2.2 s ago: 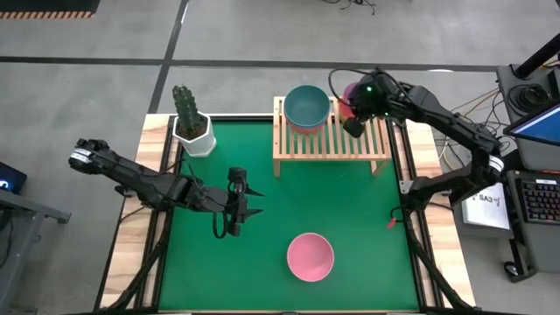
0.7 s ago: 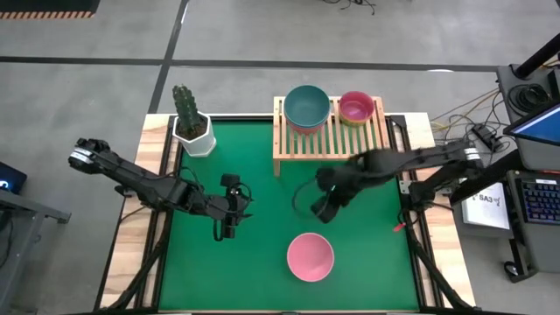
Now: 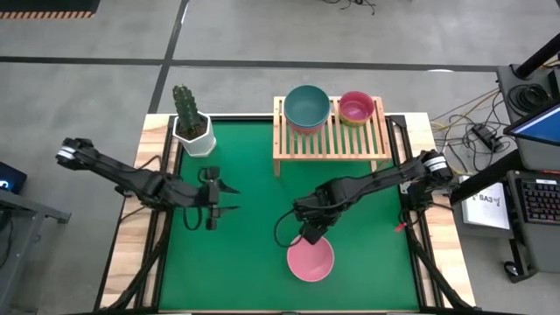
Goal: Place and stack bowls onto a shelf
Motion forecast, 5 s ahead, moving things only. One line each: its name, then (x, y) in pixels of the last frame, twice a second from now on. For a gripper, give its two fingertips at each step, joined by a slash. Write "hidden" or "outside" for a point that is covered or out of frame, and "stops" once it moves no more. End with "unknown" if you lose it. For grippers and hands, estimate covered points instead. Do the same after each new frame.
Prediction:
large pink bowl: (311, 257) (310, 258) (310, 260) (295, 252) (288, 163) (312, 92) (307, 101) stops
robot's right gripper: (318, 229)/(323, 225) (317, 235)/(319, 229) (309, 241)/(310, 236) (302, 236)/(302, 236) (293, 150)/(293, 150) (332, 84)/(332, 84) (323, 86)/(325, 85) (320, 72)/(326, 70) (310, 75)/(311, 74) (301, 71)/(301, 71) (293, 74)/(293, 74)

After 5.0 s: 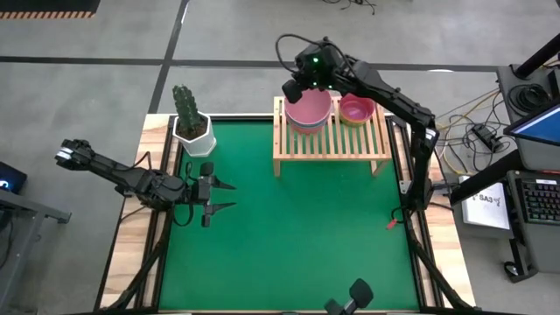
robot's left gripper: (236, 190)/(235, 203) (236, 190)/(235, 203) (236, 190)/(235, 203) (230, 188)/(229, 201) (222, 186)/(222, 198) (219, 178)/(219, 190) (211, 174)/(212, 181) (217, 187)/(217, 188) (218, 180)/(218, 180) stops
robot's right gripper: (293, 74)/(293, 74) (293, 82)/(293, 81) (291, 84)/(291, 84) (294, 137)/(294, 137) (328, 174)/(328, 174) (349, 178)/(349, 178) (357, 180)/(357, 180) (357, 185)/(357, 185) (352, 190)/(352, 190) stops

